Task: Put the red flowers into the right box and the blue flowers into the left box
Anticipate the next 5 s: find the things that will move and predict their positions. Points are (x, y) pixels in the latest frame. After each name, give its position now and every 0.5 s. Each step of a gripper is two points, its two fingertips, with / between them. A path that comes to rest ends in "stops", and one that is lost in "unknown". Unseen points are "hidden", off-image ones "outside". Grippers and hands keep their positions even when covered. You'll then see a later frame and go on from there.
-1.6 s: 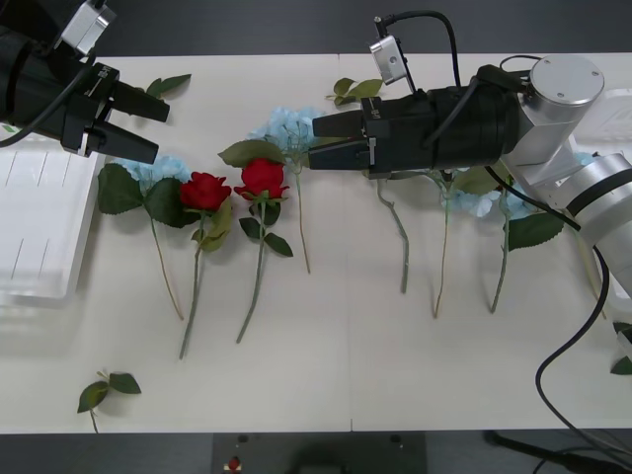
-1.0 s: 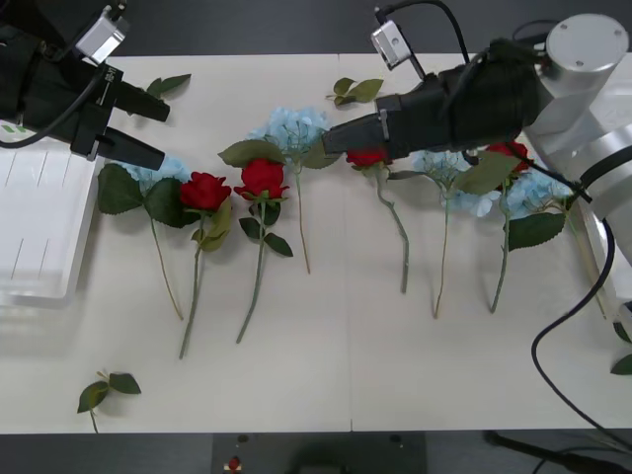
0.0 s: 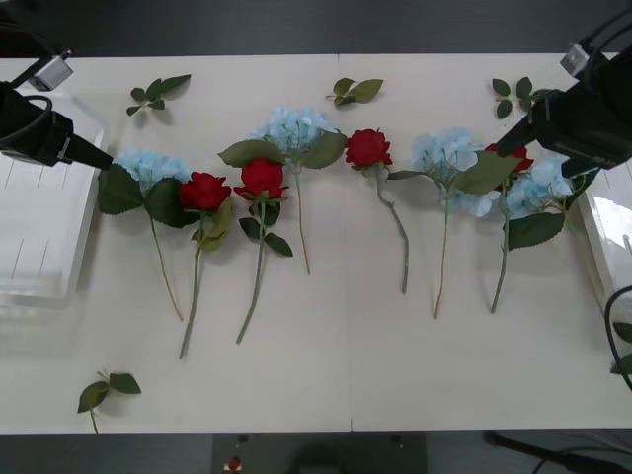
blue hydrangea: (148, 202) (148, 202) (148, 202) (148, 202) (148, 202) (148, 202) (149, 202) (150, 198) (153, 190) (77, 115) (28, 122)
blue hydrangea: (557, 205) (557, 205) (557, 205) (557, 205) (556, 206) (554, 206) (553, 204) (548, 207) (539, 214) (569, 178) (522, 115)
red rose: (203, 235) (203, 235) (203, 235) (203, 235) (203, 235) (203, 235) (203, 235) (205, 235) (207, 235) (189, 236) (189, 236)
robot's left gripper: (107, 162)/(75, 157) (110, 181)/(68, 187) (129, 213)/(79, 218) (162, 226)/(110, 231) (169, 233)/(118, 239) (168, 236)/(116, 242) (171, 243)/(121, 246) (153, 243)/(139, 244) (149, 223)/(148, 224) (68, 158)/(68, 158) (5, 161)/(4, 161)
robot's right gripper: (502, 148)/(559, 167) (543, 189)/(609, 193) (569, 191)/(629, 176) (590, 214)/outside (579, 225)/(630, 201) (549, 236)/(595, 210) (543, 247)/(587, 221) (535, 240)/(566, 222) (549, 231)/(550, 231) (567, 194)/(568, 194) (516, 139)/(517, 139)

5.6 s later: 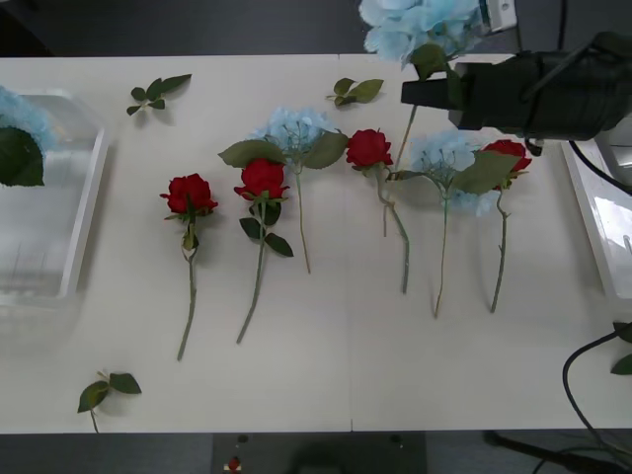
blue hydrangea: (4, 156) (22, 174) stops
blue hydrangea: (420, 57) (287, 32) (243, 12) (211, 2) (193, 0) (193, 0) (193, 0) (190, 5) (185, 16) (168, 18) (111, 34)
robot's left gripper: outside (5, 191)/outside (56, 190)/(10, 183) (67, 153)/(44, 144) (54, 131)/(77, 125) (113, 126)/(148, 121) (156, 128)/(186, 123) (177, 125)/(178, 125) (177, 126)/(177, 126) (157, 129)/(157, 129) (72, 118)/(72, 117)
robot's right gripper: (397, 90)/(397, 90) (262, 50)/(262, 50) (208, 32)/(208, 32) (172, 18)/(172, 19) (162, 9)/(163, 9) (162, 9)/(162, 9) (163, 13)/(163, 13) (162, 13)/(163, 13) (157, 28)/(172, 31) (149, 26)/(185, 32) (236, 78)/(261, 87)

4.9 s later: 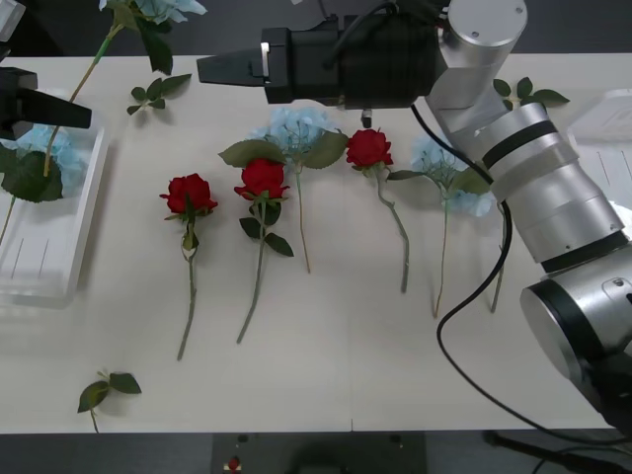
blue hydrangea: (123, 28) (61, 59) (38, 93) (14, 126) (11, 149) (16, 158) stops
robot's left gripper: (87, 117)/(87, 117) (7, 125)/(6, 124) outside outside outside outside (66, 164)/(31, 142) (122, 190)/(86, 178) (160, 220)/(116, 208) (186, 252)/(139, 242) (219, 262)/(171, 250)
robot's right gripper: (201, 65)/(227, 65) (368, 132)/(405, 137) (464, 164)/(517, 147) (502, 181)/(555, 170) (492, 211)/(542, 197) (478, 213)/(527, 200) (476, 221)/(524, 208) (496, 219)/(507, 216) (498, 215)/(498, 215) (516, 184)/(517, 184) outside

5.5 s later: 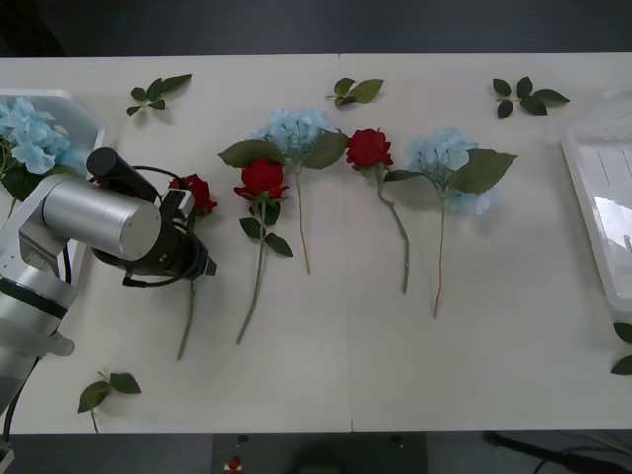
red rose: (189, 236) (189, 236) (189, 236) (197, 199) (205, 163) (213, 126) (242, 105) (290, 72) (304, 65) stops
robot's left gripper: (212, 268)/(164, 261) (211, 272)/(164, 265) (204, 276)/(173, 270) (190, 268)/(190, 268) (187, 212)/(187, 212) (221, 185)/(221, 185) (259, 169)/(259, 169) (312, 130)/(312, 130) (324, 126)/(324, 126) stops
robot's right gripper: outside outside outside (630, 199)/outside (515, 171)/(560, 169) (480, 168)/(517, 184) (448, 151)/(469, 185) (459, 175)/(460, 197) (435, 217)/(414, 207) (357, 228)/(345, 203) (303, 233)/(296, 204)

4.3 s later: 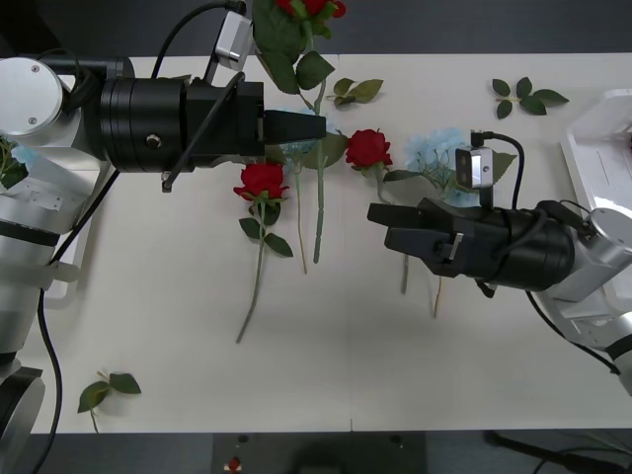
red rose: (304, 64) (304, 64) (304, 64) (305, 61) (308, 62) (328, 63) (415, 51) (524, 47) (603, 63) hidden hidden
robot's left gripper: (324, 126)/(323, 126) (324, 126)/(323, 126) (324, 126)/(323, 126) (324, 125)/(323, 125) (327, 120)/(320, 130) (330, 117)/(319, 132) (320, 107)/(311, 125) (240, 143)/(225, 149) (202, 192)/(170, 173) (231, 213)/(187, 198) (264, 226)/(214, 215)
robot's right gripper: (385, 232)/(368, 210) (329, 232)/(317, 204) (269, 216)/(270, 193) (267, 197)/(267, 196) (267, 195)/(267, 194) (273, 195)/(273, 194) (393, 163)/(394, 163) (493, 148)/(493, 148) (618, 167)/(618, 167) outside outside

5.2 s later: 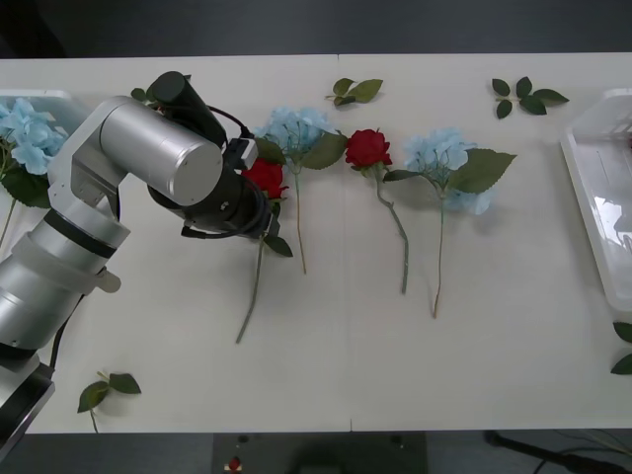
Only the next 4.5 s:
red rose: (262, 223) (262, 223) (262, 223) (262, 223) (259, 222) (262, 208) (272, 176) (264, 139) (256, 102) (270, 76)
blue hydrangea: (291, 158) (291, 158) (291, 158) (291, 158) (291, 158) (300, 149) (310, 137) (305, 142) (300, 146) (299, 147)
robot's left gripper: (274, 228)/(223, 220) (277, 234)/(228, 225) (271, 244)/(223, 232) (271, 242)/(223, 231) (262, 245)/(239, 238) (260, 234)/(259, 234) (260, 190)/(259, 190) (233, 157)/(232, 157) (255, 128)/(255, 128) (267, 103)/(267, 103)
robot's right gripper: outside outside outside outside (575, 192)/(604, 180) (477, 218)/(523, 219) (410, 225)/(459, 233) (396, 216)/(444, 219) (392, 215)/(440, 221) (392, 214)/(438, 222)

